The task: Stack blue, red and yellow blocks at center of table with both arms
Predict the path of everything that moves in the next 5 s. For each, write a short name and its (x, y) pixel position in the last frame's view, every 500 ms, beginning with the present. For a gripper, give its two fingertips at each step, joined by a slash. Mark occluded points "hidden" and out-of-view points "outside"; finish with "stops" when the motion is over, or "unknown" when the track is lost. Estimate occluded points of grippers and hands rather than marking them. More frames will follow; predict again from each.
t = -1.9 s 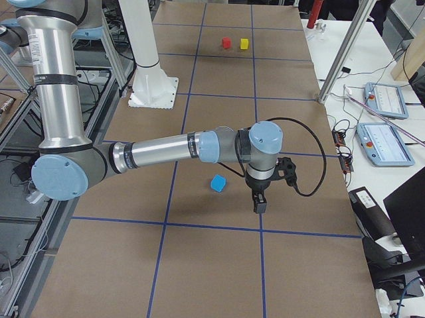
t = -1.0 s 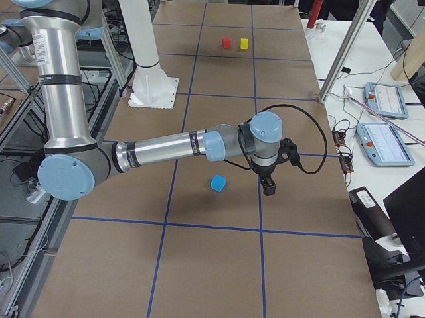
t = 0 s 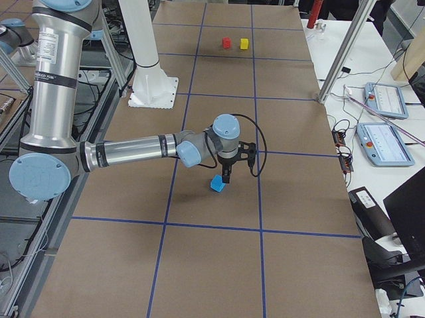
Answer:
blue block: (218, 184) (218, 184) (218, 184) (219, 178) (223, 168) (226, 157) (235, 123) (242, 92) (240, 93) (238, 94) (236, 95)
robot's right gripper: (229, 161)/(226, 180) (224, 166)/(215, 181) (224, 173)/(213, 186) (223, 177)/(213, 190) (221, 176)/(216, 184) (226, 153)/(227, 161) (238, 113)/(240, 121) (242, 89)/(242, 96) (238, 89)/(237, 95) (239, 90)/(239, 98) (255, 83)/(255, 95)

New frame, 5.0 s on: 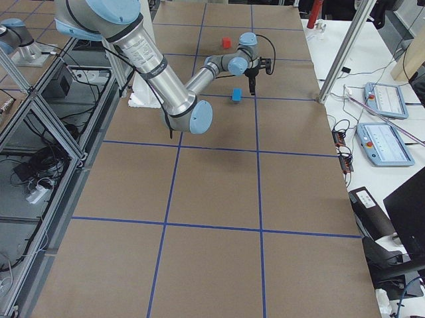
red block: (226, 43) (226, 43) (226, 43) (226, 43) (226, 43) (226, 43) (229, 44) (232, 44) (235, 45) (242, 65) (241, 73)
robot's left gripper: outside outside/(245, 1) (248, 10)/(246, 14) (239, 27)/(238, 33) (230, 32)/(232, 38) (226, 35)/(228, 42) (225, 39)/(226, 45) (225, 38)/(226, 42) (233, 42)/(233, 47) (242, 60)/(242, 65) (242, 76)/(241, 82)
robot's right gripper: (254, 83)/(253, 95) (274, 96)/(277, 109) (279, 131)/(288, 147) (276, 146)/(286, 163) (275, 146)/(286, 163) (275, 147)/(286, 164) (275, 147)/(285, 164) (275, 147)/(285, 164) (274, 149)/(284, 166) stops

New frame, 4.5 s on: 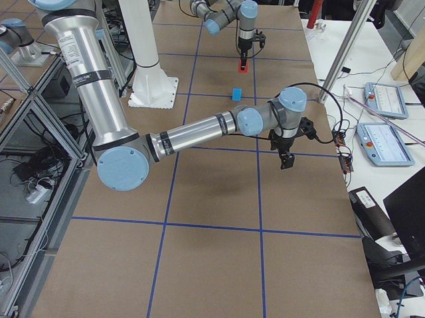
red block: (243, 67) (241, 74) (239, 81) (238, 86) stops
robot's left gripper: (242, 62)/(242, 68) (242, 77)/(241, 82) (239, 81)/(238, 86) (238, 83)/(237, 88) (238, 80)/(237, 89) (247, 62)/(245, 71) (254, 27)/(250, 34) (250, 22)/(247, 29) (247, 30)/(246, 36) (243, 38)/(243, 44) (242, 40)/(242, 46)

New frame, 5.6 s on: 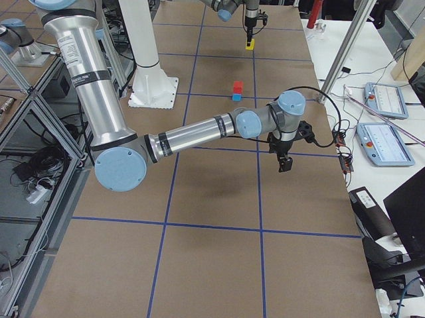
yellow block: (250, 44) (245, 60) (242, 72) (241, 75) (240, 79) stops
robot's left gripper: (248, 41)/(248, 45) (246, 52)/(245, 57) (239, 71)/(240, 76) (239, 76)/(238, 81) (238, 76)/(237, 81) (238, 76)/(237, 81) (238, 76)/(237, 82) (238, 76)/(237, 82) (240, 69)/(239, 77) (251, 35)/(248, 43) outside/(248, 5)
robot's right gripper: (272, 153)/(281, 171) (271, 154)/(280, 172) (271, 154)/(280, 172) (271, 154)/(280, 171) (271, 154)/(280, 172) (271, 154)/(280, 172) (271, 154)/(280, 172) (271, 154)/(280, 172) (271, 154)/(280, 172) (270, 155)/(279, 173) (265, 171)/(274, 191)

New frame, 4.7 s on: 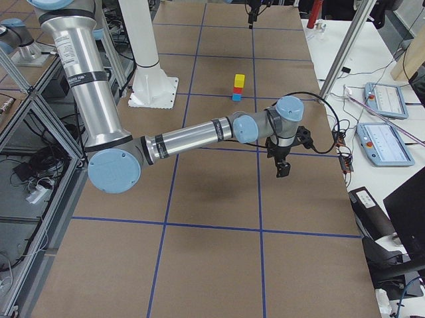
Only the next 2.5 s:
robot's left gripper: (254, 20)/(250, 28) outside outside outside stops
robot's right gripper: (270, 158)/(279, 176) (259, 180)/(267, 201) (250, 190)/(257, 212) (252, 189)/(256, 212) (253, 189)/(256, 212) (252, 192)/(256, 215)

